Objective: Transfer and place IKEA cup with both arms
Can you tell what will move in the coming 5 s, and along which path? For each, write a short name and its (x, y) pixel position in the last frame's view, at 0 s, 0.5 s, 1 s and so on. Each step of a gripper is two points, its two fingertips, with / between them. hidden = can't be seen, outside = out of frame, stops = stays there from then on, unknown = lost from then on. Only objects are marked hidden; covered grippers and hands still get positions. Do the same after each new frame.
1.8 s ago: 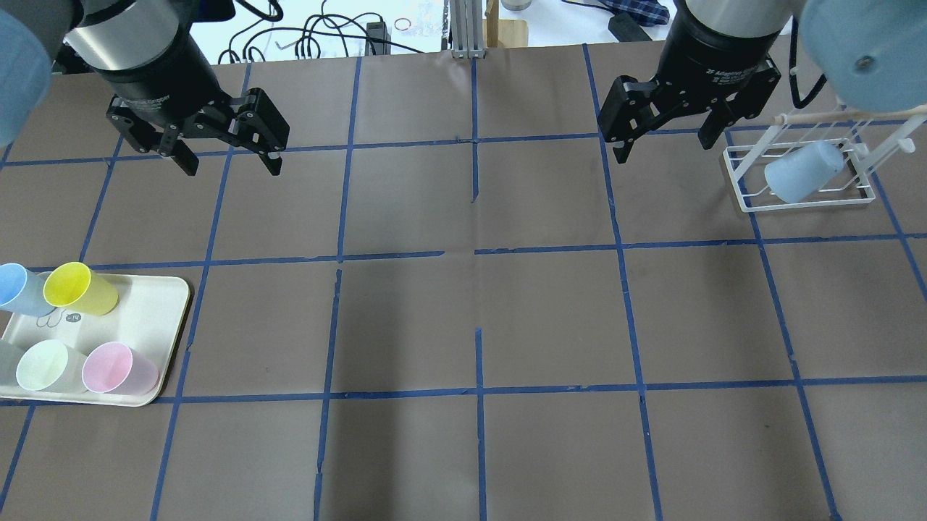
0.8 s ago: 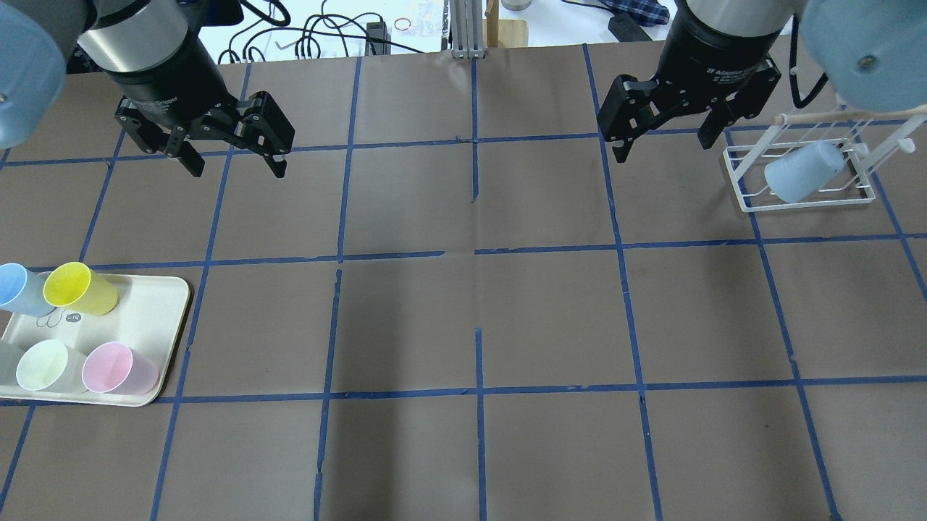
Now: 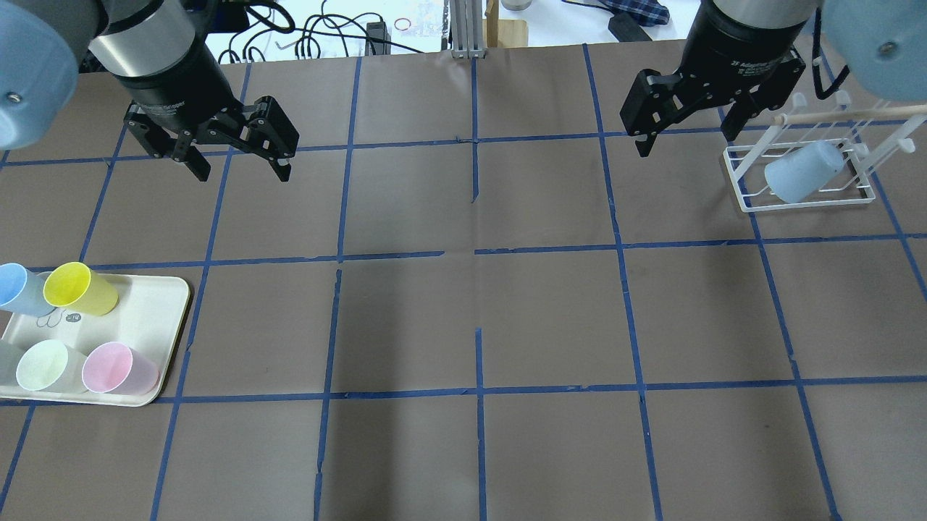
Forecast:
robot's right gripper: (644, 149)/(723, 135) (699, 133)/(777, 124) (731, 122)/(797, 109) (767, 126)/(819, 105) (787, 133)/(837, 114) (776, 121)/(831, 103) (780, 128)/(830, 105) (801, 146)/(837, 114) (814, 156)/(836, 115) (813, 171)/(833, 131) (811, 175)/(831, 135)

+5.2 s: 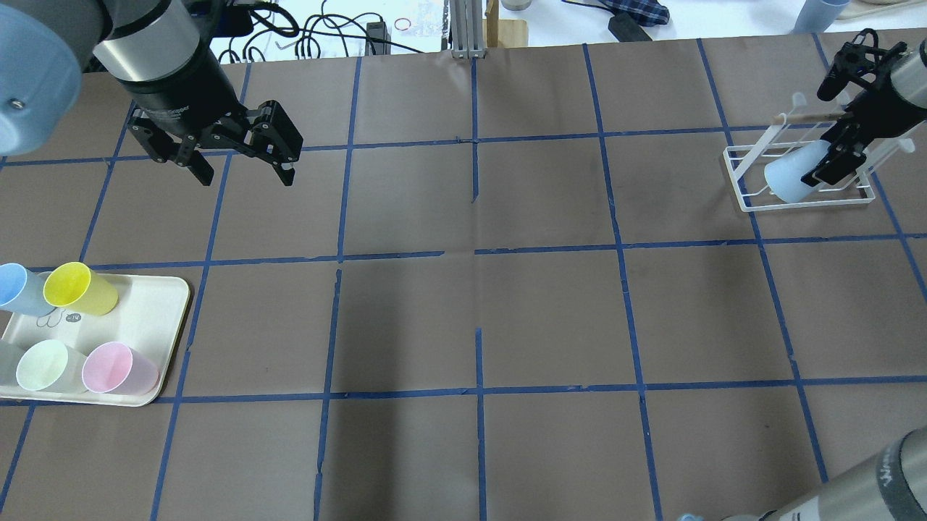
light blue plastic cup: (801, 171) (799, 169) (804, 163) (822, 148) (809, 122) (724, 106) (620, 94) (550, 107) (497, 120) (479, 122) (474, 121)
robot's left gripper: (213, 180)/(288, 180) (213, 180)/(287, 180) (212, 179)/(287, 179) (210, 173)/(285, 173) (220, 168)/(295, 165) (244, 167)/(314, 154) (279, 192)/(326, 153) (366, 193)/(383, 130) (427, 188)/(432, 124) (439, 187)/(443, 123) (444, 182)/(445, 116)
robot's right gripper: (809, 176)/(828, 138) (807, 176)/(824, 142) (813, 167)/(828, 139) (842, 147)/(858, 116) (832, 126)/(849, 94) (744, 111)/(756, 83) (634, 97)/(641, 75) (563, 110)/(569, 88) (513, 128)/(519, 104) (491, 127)/(497, 103) (490, 127)/(496, 104)

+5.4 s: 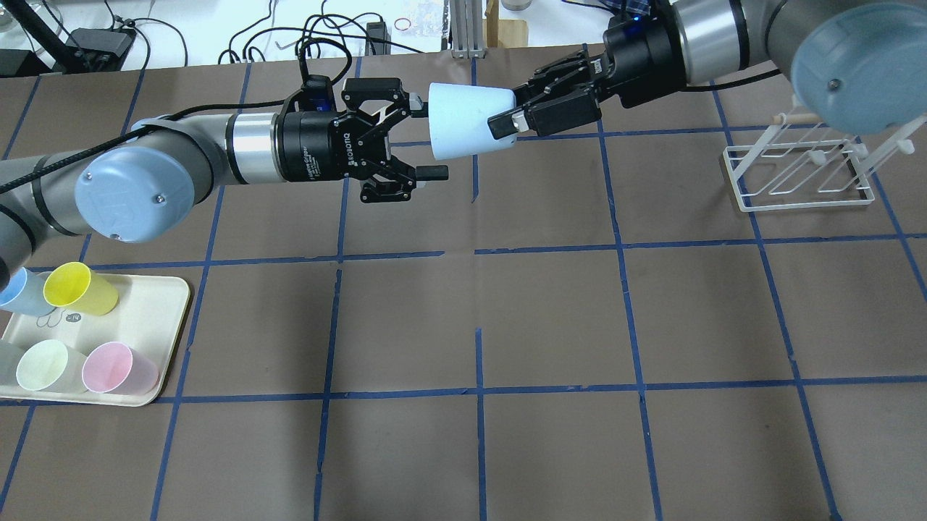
light blue plastic cup: (471, 120) (465, 124) (459, 127) (459, 120) (451, 120) (393, 167) (318, 220) (204, 247) (170, 260) (155, 271) (146, 280)
robot's left gripper: (448, 171)/(447, 109) (455, 171)/(454, 121) (460, 156)/(460, 136) (459, 145)/(459, 142) (453, 144)/(453, 141) (377, 192)/(377, 190) (265, 246)/(266, 245) (185, 252)/(187, 252) (126, 259)/(128, 260) (129, 267)/(131, 268) (133, 274)/(135, 275)
robot's right gripper: (490, 127)/(496, 105) (483, 131)/(490, 109) (479, 134)/(485, 111) (479, 131)/(487, 109) (498, 125)/(512, 101) (549, 180)/(570, 152) (604, 197)/(644, 175) (631, 204)/(690, 183) (598, 184)/(668, 165) (604, 164)/(678, 149) (607, 135)/(686, 135)

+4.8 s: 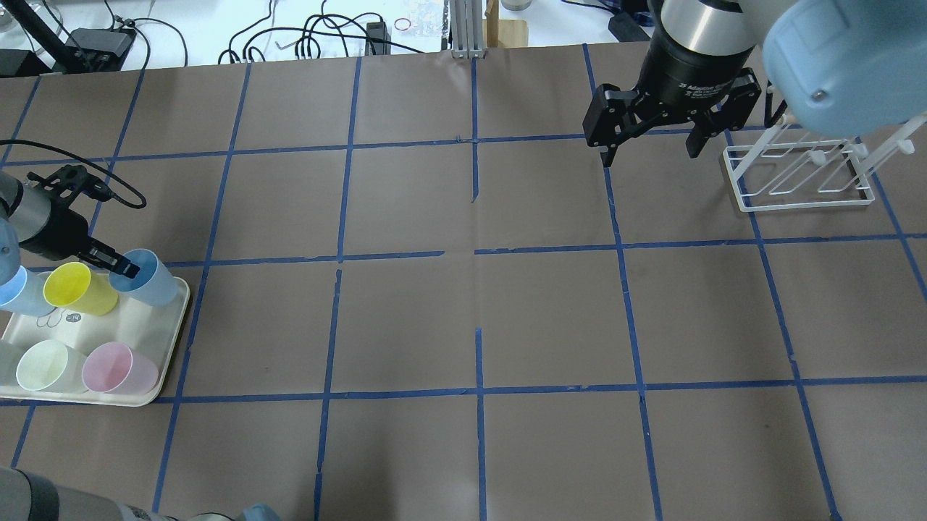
robot's left gripper: (132, 271)/(133, 272) (137, 280)/(138, 280) (124, 271)/(145, 280) (106, 236)/(146, 249) (159, 182)/(212, 191) (247, 167)/(318, 167) (253, 164)/(328, 162) (250, 159)/(326, 157) (249, 157)/(325, 154) (241, 157)/(317, 154) (218, 158)/(295, 151)
robot's right gripper: (608, 149)/(687, 144) (611, 126)/(690, 128) (619, 122)/(698, 125) stops

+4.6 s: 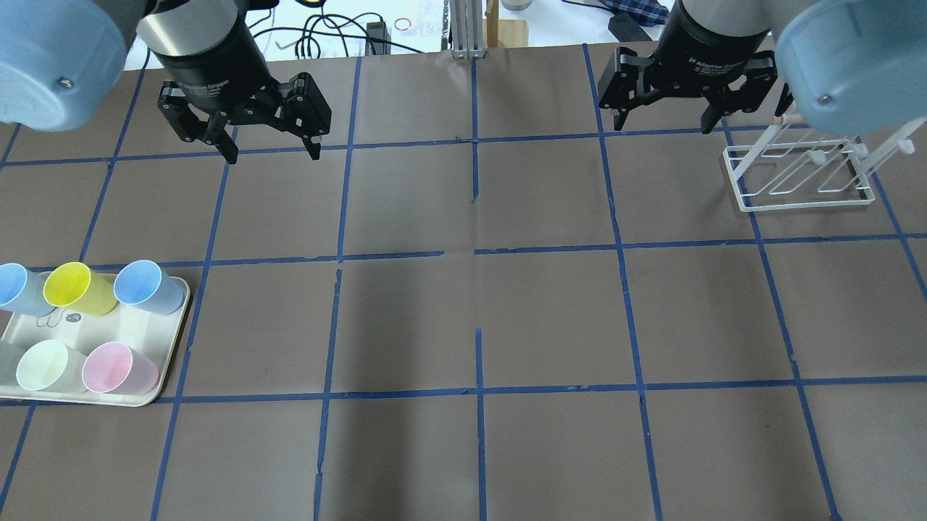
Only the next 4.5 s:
robot's left gripper: (238, 157)/(314, 154) (217, 158)/(294, 151) (212, 154)/(289, 148) stops

